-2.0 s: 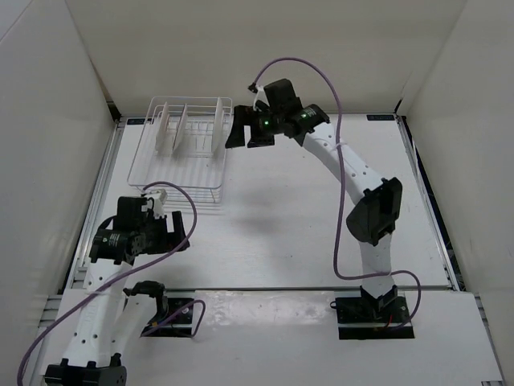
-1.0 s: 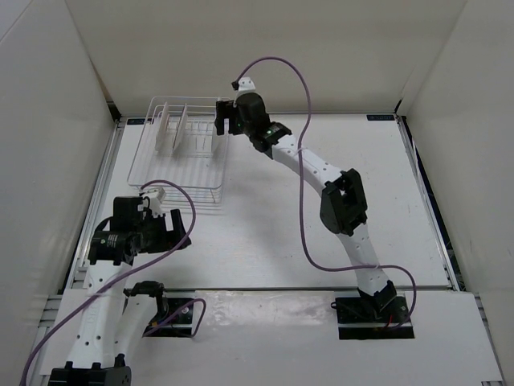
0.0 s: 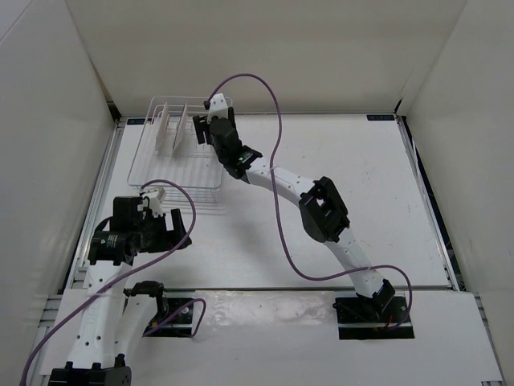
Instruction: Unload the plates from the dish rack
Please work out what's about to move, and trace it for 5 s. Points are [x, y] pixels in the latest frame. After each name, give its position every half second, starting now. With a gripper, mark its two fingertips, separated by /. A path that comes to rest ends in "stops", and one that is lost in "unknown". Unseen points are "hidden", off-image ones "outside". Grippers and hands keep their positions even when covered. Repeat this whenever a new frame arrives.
white plate with dark rim and emblem: [218, 126] [216, 126] [212, 123] [214, 121] [217, 121] [220, 118] [239, 125] [273, 143] [305, 162] [295, 204] [288, 208]
robot's right gripper: [201, 124]/[222, 119] [207, 133]/[217, 130] [212, 128]/[217, 127] [214, 127]/[219, 126] [219, 119]/[221, 118] [221, 109]/[223, 109] [222, 90]/[222, 90] [246, 98]/[246, 98] [334, 149]/[334, 149] [324, 193]/[324, 193] [309, 198]/[319, 209]

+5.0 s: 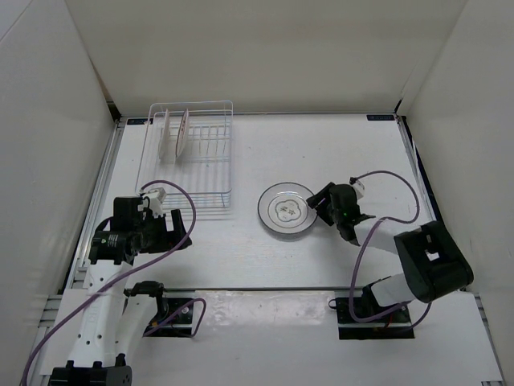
robot's left gripper: [165, 244]/[190, 241] [165, 248]/[190, 243] [165, 246]/[190, 242] [165, 245]/[190, 242] [160, 197]/[186, 190] [169, 138]/[195, 134] [177, 136]/[198, 136] [185, 138]/[199, 140] [183, 132]/[206, 141] [179, 125]/[203, 134] [182, 135]/[196, 139]
robot's right gripper: [309, 198]/[319, 209] [319, 193]/[340, 204] [342, 225]/[369, 231] [347, 228]/[375, 233] [347, 240]/[375, 246] [339, 240]/[366, 245] [335, 244]/[361, 248] [332, 244]/[358, 248] stops

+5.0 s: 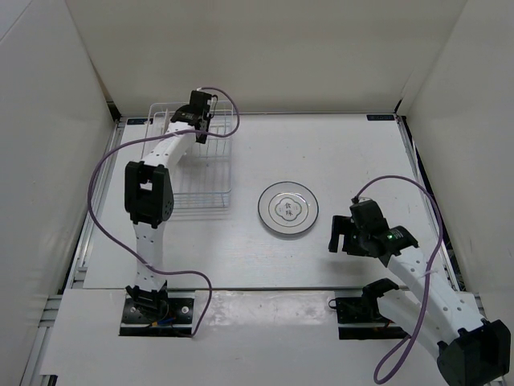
orange sunburst plate: hidden hidden hidden hidden [283, 158] [297, 194] [294, 207] [290, 208] stops
robot's left gripper: [182, 135]/[196, 139] [188, 138]/[192, 139] [191, 130]/[193, 131] [201, 111]/[203, 111] [280, 188]/[281, 190] [294, 207]/[294, 208] [295, 207]/[295, 221] [288, 197]/[291, 221] [183, 135]/[213, 143] [157, 146]/[181, 137] [163, 133]/[184, 127]
robot's right gripper: [330, 246]/[355, 249] [329, 247]/[355, 250] [329, 247]/[354, 250] [341, 230]/[368, 234] [382, 238]/[413, 246] [391, 244]/[422, 252] [387, 240]/[418, 248] [377, 238]/[406, 245] [374, 237]/[404, 244] stops

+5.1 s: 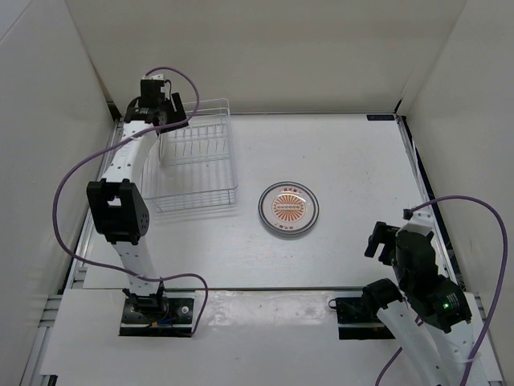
orange sunburst plate: [163, 137] [163, 137] [164, 136] [168, 130] [176, 122] [249, 160] [277, 193] [288, 209] stops
robot's left gripper: [162, 129]/[183, 123] [157, 128]/[180, 125] [167, 128]/[168, 128] [174, 126]/[174, 126] [173, 103]/[173, 103] [252, 154]/[252, 154] [278, 212]/[278, 212] [290, 227]/[290, 227] [295, 210]/[297, 236] [251, 149]/[276, 162] [219, 178]/[241, 177]

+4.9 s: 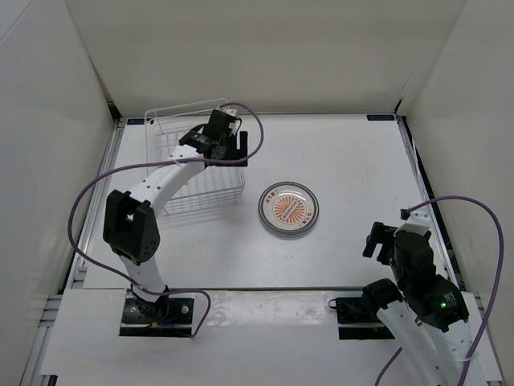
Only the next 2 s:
robot's left gripper: [221, 163]/[244, 163] [227, 180]/[244, 179] [223, 196]/[223, 196] [202, 198]/[202, 198] [173, 203]/[173, 203]

